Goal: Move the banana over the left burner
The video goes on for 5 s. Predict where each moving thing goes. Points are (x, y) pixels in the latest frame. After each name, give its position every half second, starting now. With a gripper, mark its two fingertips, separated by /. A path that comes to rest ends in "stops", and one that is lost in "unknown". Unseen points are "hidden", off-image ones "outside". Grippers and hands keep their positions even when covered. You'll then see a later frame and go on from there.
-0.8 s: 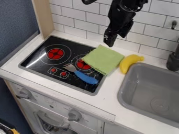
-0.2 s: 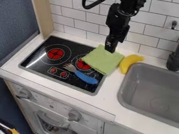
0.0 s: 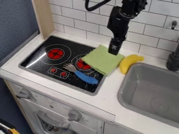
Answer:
yellow toy banana: (129, 62) (129, 62) (129, 62) (129, 62) (129, 62) (128, 62) (124, 58) (116, 50) (107, 41) (75, 36) (56, 36)
black robot gripper: (113, 54)/(119, 43) (127, 60)/(123, 46) (131, 63)/(122, 50) (131, 66)/(122, 54) (130, 66)/(122, 56) (128, 64)/(122, 57) (124, 61)/(118, 54) (115, 53)/(110, 46) (107, 45)/(101, 37) (75, 39)/(68, 33) (56, 39)/(49, 35)

